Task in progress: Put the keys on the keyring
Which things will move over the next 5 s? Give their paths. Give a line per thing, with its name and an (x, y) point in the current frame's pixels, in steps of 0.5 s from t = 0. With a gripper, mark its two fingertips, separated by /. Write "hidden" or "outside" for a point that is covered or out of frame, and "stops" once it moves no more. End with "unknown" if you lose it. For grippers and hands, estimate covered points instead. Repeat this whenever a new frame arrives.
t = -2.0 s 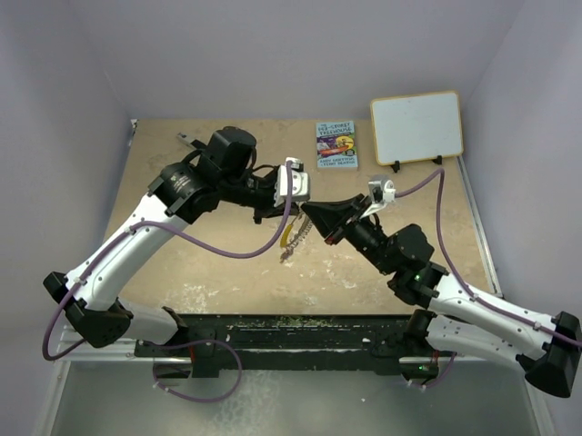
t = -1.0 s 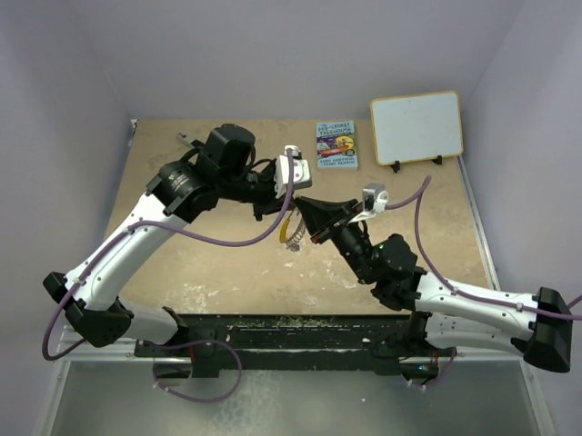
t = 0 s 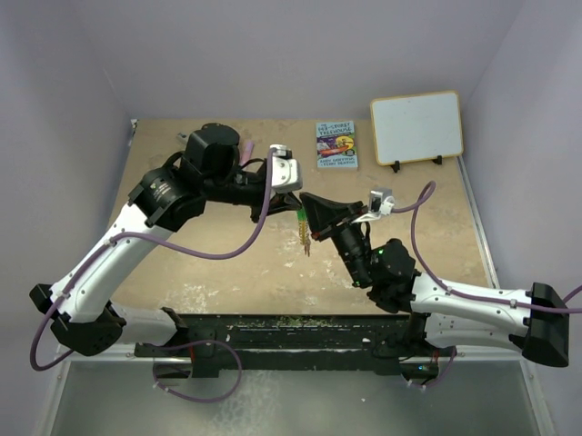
large keyring with yellow grip: (304, 232) (307, 237) (310, 242) (309, 241) (307, 241) (309, 242) (311, 243) (308, 239) (309, 238) (307, 241) (304, 239)
green-tagged key: (301, 216) (305, 219) (308, 222) (309, 223) (308, 224) (308, 222) (307, 220) (307, 219) (302, 215) (297, 208) (296, 203)
robot's left gripper: (302, 206)/(302, 206) (295, 200)/(296, 203) (308, 207)/(308, 214) (302, 213)/(302, 221) (305, 209)/(305, 216) (310, 218)/(309, 230) (316, 217)/(315, 229) (317, 222)/(317, 222) (306, 216)/(306, 216) (305, 214)/(305, 215) (303, 204)/(303, 205)
robot's right gripper: (303, 192)/(303, 192) (312, 191)/(312, 191) (315, 204)/(315, 204) (317, 204)/(317, 204) (313, 204)/(313, 204) stops

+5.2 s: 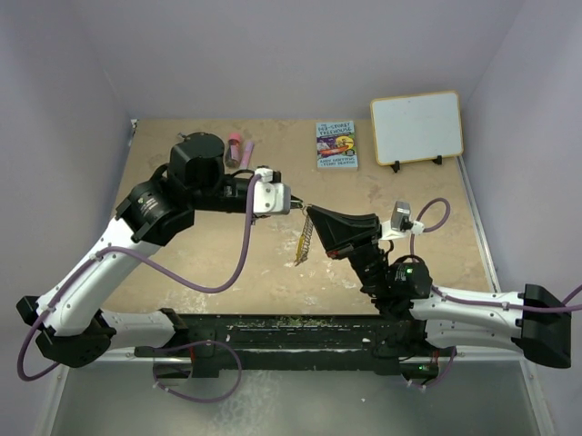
large keyring with yellow grip: (304, 238) (304, 237) (317, 228) (313, 219) (304, 225) (293, 234) (281, 236) (251, 241) (237, 243) stops
green-tagged key: (296, 202) hidden hidden hidden hidden hidden hidden hidden hidden (195, 243) (195, 243)
robot's left gripper: (303, 202)/(303, 203) (301, 198)/(301, 198) (309, 191)/(309, 191) (293, 185)/(293, 185) (270, 220)/(270, 220) (255, 237)/(254, 238) (235, 236)/(235, 237) (203, 229)/(203, 229) (193, 236)/(191, 239) (190, 199)/(181, 230) (176, 166)/(198, 191)
robot's right gripper: (311, 205)/(311, 205) (316, 211)/(329, 207) (350, 231)/(367, 243) (355, 238)/(374, 251) (344, 241)/(366, 253) (338, 242)/(360, 254) (335, 243)/(357, 254) (331, 241)/(354, 251) (326, 240)/(351, 250) (324, 232)/(354, 240) (325, 226)/(360, 236)

